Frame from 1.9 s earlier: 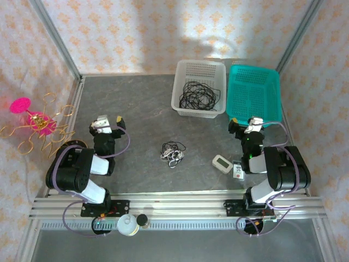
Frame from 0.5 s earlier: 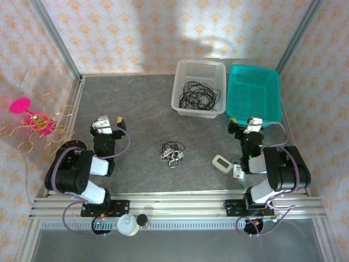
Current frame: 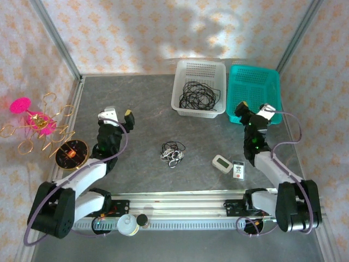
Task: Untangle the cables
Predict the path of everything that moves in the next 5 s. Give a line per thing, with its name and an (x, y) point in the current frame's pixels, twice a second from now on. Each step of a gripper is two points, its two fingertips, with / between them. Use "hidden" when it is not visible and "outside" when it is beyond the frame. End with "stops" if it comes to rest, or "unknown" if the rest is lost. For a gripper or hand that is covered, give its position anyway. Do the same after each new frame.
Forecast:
black cable: (173, 148) (173, 148) (173, 148) (173, 148) (174, 144) (170, 138) (171, 141) (173, 143) (175, 142) (177, 137) (177, 132)
white cable: (172, 157) (172, 157) (172, 157) (172, 157) (174, 152) (170, 147) (172, 150) (175, 152) (177, 151) (175, 149) (172, 145)
robot's left gripper: (109, 113)/(127, 111) (137, 132)/(151, 132) (141, 143)/(154, 144) (145, 147)/(157, 148) (149, 142)/(161, 146) (158, 133)/(168, 140) (164, 131)/(169, 135) (170, 131)/(170, 131) (176, 134)/(176, 134) (173, 123)/(173, 123) (170, 111)/(170, 111)
robot's right gripper: (245, 104)/(261, 113) (204, 124)/(218, 125) (181, 153)/(186, 145) (178, 151)/(179, 148) (178, 139)/(178, 139) (174, 130)/(174, 130) (175, 133)/(175, 133) (174, 137)/(178, 128) (178, 121)/(186, 117) (178, 131)/(188, 130) (185, 135)/(198, 134)

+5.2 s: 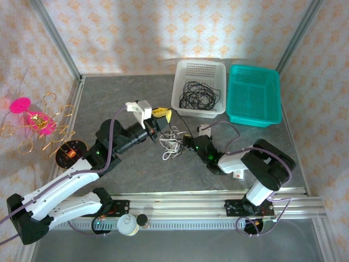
black cable: (177, 130) (185, 125) (174, 129) (178, 126) (177, 125) (177, 121) (174, 113) (171, 102) (167, 101) (172, 97) (172, 99)
white cable: (171, 143) (172, 139) (166, 144) (171, 141) (167, 147) (171, 148) (172, 146) (172, 150) (175, 159) stops
black cable: (176, 147) (175, 142) (171, 145) (175, 144) (173, 149) (177, 152) (178, 151) (179, 152) (182, 158) stops
robot's left gripper: (170, 111)/(170, 111) (167, 109)/(167, 109) (169, 112)/(169, 112) (170, 113)/(170, 113) (172, 112)/(172, 112) (163, 91)/(163, 91) (153, 66)/(154, 66) (153, 61)/(153, 61) (154, 58)/(154, 58) (157, 55)/(157, 55) (159, 54)/(159, 54)
robot's right gripper: (187, 135)/(201, 135) (210, 126)/(228, 130) (198, 119)/(212, 114) (172, 133)/(182, 124) (168, 137)/(174, 134) (175, 147)/(182, 145) (175, 147)/(184, 144) (176, 138)/(188, 132) (181, 127)/(197, 122) (186, 123)/(198, 119) (173, 131)/(179, 128)

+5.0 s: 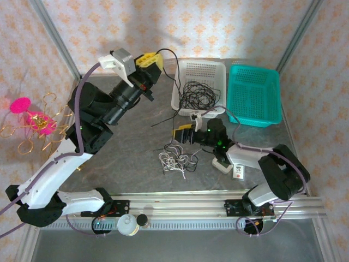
black cable: (172, 99) (173, 97) (173, 96) (172, 96) (171, 94) (168, 92) (166, 90) (165, 89) (169, 89) (170, 91) (169, 97)
robot's left gripper: (159, 54)/(159, 54) (158, 52)/(158, 52) (160, 54)/(160, 54) (161, 55)/(161, 55) (155, 62)/(155, 63) (157, 108)/(157, 108) (132, 114)/(132, 114) (103, 93)/(103, 93) (107, 80)/(107, 80) (108, 79)/(108, 79) (125, 81)/(125, 81)
robot's right gripper: (173, 131)/(179, 128) (177, 128)/(183, 127) (187, 131)/(195, 126) (175, 129)/(180, 126) (191, 113)/(191, 113) (224, 71)/(225, 71) (234, 58)/(234, 58) (239, 82)/(239, 82) (243, 93)/(243, 93) (240, 99)/(245, 93) (202, 118)/(211, 105)

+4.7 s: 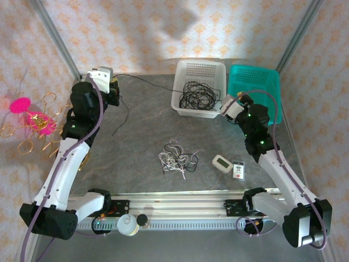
black cable: (170, 92) (168, 100) (166, 107) (164, 114) (189, 78) (214, 43) (213, 53) (205, 76) (199, 88) (196, 85) (194, 83)
robot's left gripper: (114, 79)/(114, 79) (130, 84)/(130, 84) (149, 94)/(149, 94) (152, 97)/(156, 101) (144, 101)/(157, 113) (145, 103)/(158, 114) (146, 104)/(159, 115) stops
robot's right gripper: (230, 103)/(238, 95) (193, 117)/(200, 102) (167, 105)/(170, 90) (161, 92)/(161, 92) (188, 21)/(188, 21) outside outside (214, 66)/(214, 66) (209, 70)/(210, 70) (204, 73)/(214, 74) (184, 79)/(194, 76)

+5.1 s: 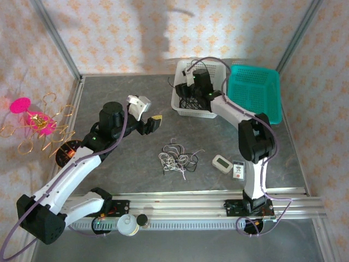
robot's right gripper: (178, 87)/(188, 83) (172, 82)/(181, 79) (168, 85)/(177, 81) (172, 82)/(173, 82) (179, 75)/(180, 75) (182, 90)/(189, 88) (178, 91)/(183, 90) (180, 95)/(181, 95) (187, 94)/(187, 94) (185, 92)/(194, 93) (197, 84)/(208, 86)

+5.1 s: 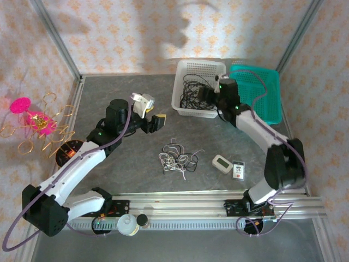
white cable: (176, 160) (176, 160) (176, 160) (176, 160) (175, 157) (174, 156) (176, 153) (178, 151) (181, 147) (187, 141) (190, 138)
black cable: (182, 158) (182, 158) (182, 158) (182, 158) (182, 158) (182, 158) (182, 158) (183, 157) (183, 157) (185, 154) (188, 152)
robot's left gripper: (153, 106)/(165, 115) (169, 124)/(179, 132) (169, 127)/(179, 135) (170, 128)/(180, 136) (173, 129)/(183, 136) (182, 122)/(190, 132) (190, 128)/(191, 129) (189, 128)/(189, 128) (190, 127)/(190, 127) (192, 133)/(194, 136) (191, 134)/(193, 136)
robot's right gripper: (201, 91)/(212, 93) (204, 144)/(214, 147) (200, 146)/(205, 148) (201, 149)/(202, 150) (197, 130)/(197, 130) (192, 116)/(192, 116) (192, 100)/(193, 100) (201, 93)/(201, 93) (207, 84)/(207, 84) (212, 45)/(212, 45) (216, 34)/(216, 34)

